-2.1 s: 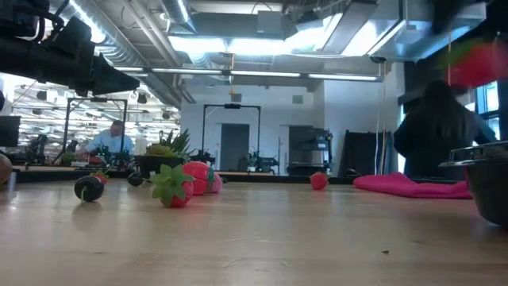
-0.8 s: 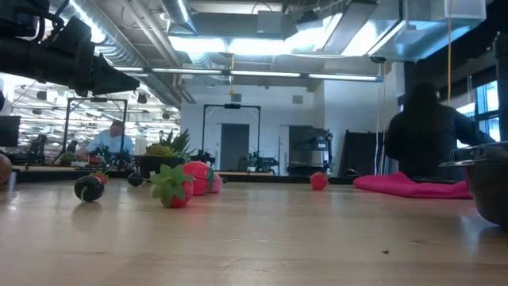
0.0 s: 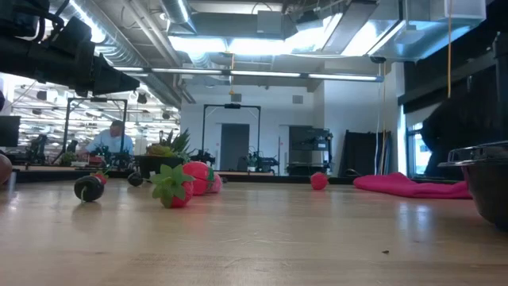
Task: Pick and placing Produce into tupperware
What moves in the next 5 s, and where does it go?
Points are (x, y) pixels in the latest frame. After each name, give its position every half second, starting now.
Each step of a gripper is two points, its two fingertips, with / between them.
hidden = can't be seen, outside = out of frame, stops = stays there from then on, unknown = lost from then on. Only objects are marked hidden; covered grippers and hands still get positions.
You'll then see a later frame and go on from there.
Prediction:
robot's right gripper: outside outside (448, 112)/(454, 110) (311, 127)/(317, 126) (301, 139)/(306, 141) (314, 146)/(319, 147) (318, 144)/(322, 147) (314, 143)/(319, 146) (313, 142)/(318, 146) (310, 140)/(320, 147) (307, 137)/(322, 149)

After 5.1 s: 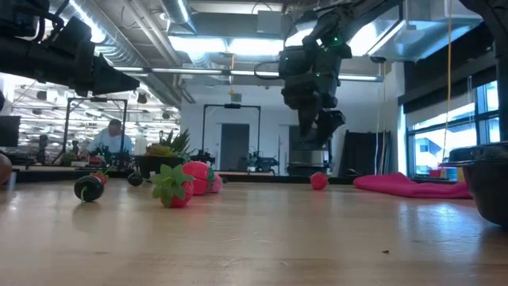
red toy strawberry: (319, 181) (319, 181) (319, 181) (319, 181) (319, 181) (319, 181) (319, 181) (319, 181) (319, 181) (323, 179) (328, 176)
robot's right gripper: (302, 137)/(317, 149) (293, 137)/(304, 146) (283, 136)/(294, 143) (284, 136)/(294, 143) (303, 153)/(311, 157) (313, 167)/(308, 167) (313, 168)/(307, 167) (318, 182)/(312, 179) (319, 186)/(314, 184) (321, 190)/(318, 188) (323, 191)/(321, 190)

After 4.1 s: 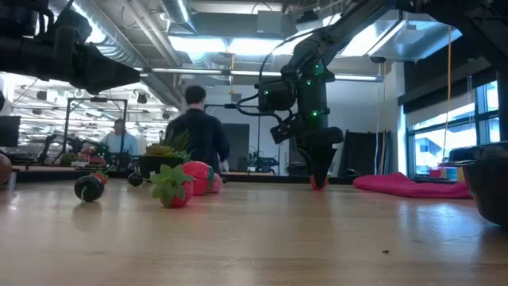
red toy strawberry: (319, 181) (324, 178) (329, 175) (347, 160) (406, 108) hidden hidden hidden hidden hidden hidden
robot's right gripper: (319, 186)/(314, 184) (321, 191)/(318, 189) (324, 191)/(322, 190) (341, 168)/(342, 171) (442, 98)/(440, 107) outside outside outside outside (443, 2)/(441, 29) (368, 34)/(365, 54)

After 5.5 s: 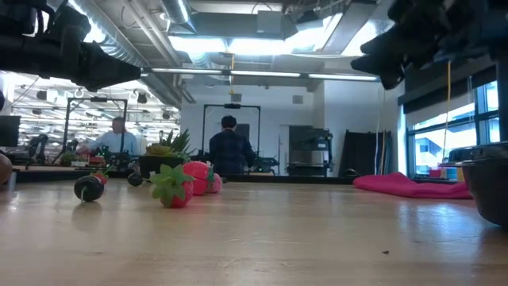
robot's left gripper: (140, 76)/(140, 73) (140, 76)/(140, 72) (140, 76)/(140, 72) (140, 76)/(140, 72) (140, 76)/(140, 71) (140, 76)/(140, 71) (141, 78)/(139, 66) (141, 78)/(138, 62) (142, 76)/(138, 60) (154, 82)/(152, 67) (185, 94)/(190, 84)
robot's right gripper: (360, 50)/(351, 65) (386, 73)/(371, 89) (386, 61)/(373, 74) (389, 52)/(379, 64) (394, 55)/(387, 65) (399, 67)/(392, 75) (399, 70)/(392, 79) (399, 71)/(392, 79) (402, 84)/(394, 91) stops

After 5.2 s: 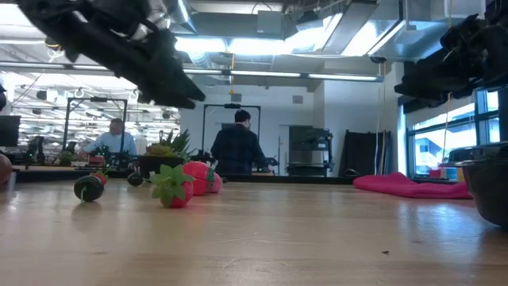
robot's left gripper: (196, 107)/(205, 100) (219, 125)/(227, 120) (217, 155)/(221, 153) (216, 175)/(220, 175) (214, 183)/(219, 186) stops
robot's right gripper: (401, 83)/(394, 90) (402, 85)/(394, 93) (403, 89)/(395, 96) (403, 89)/(395, 96) (404, 93)/(396, 100) stops

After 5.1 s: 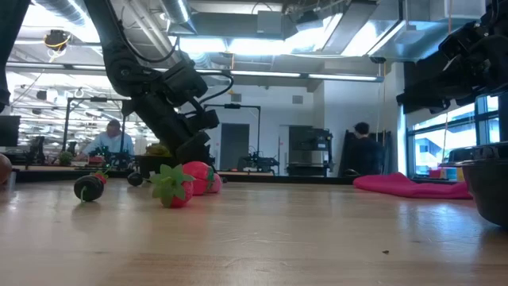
robot's left gripper: (217, 183)/(219, 184) (265, 140)/(266, 135) (333, 14)/(331, 9) (386, 73)/(386, 72) (378, 83)/(379, 80) (324, 92)/(324, 89) outside outside outside outside (211, 42)/(193, 19)

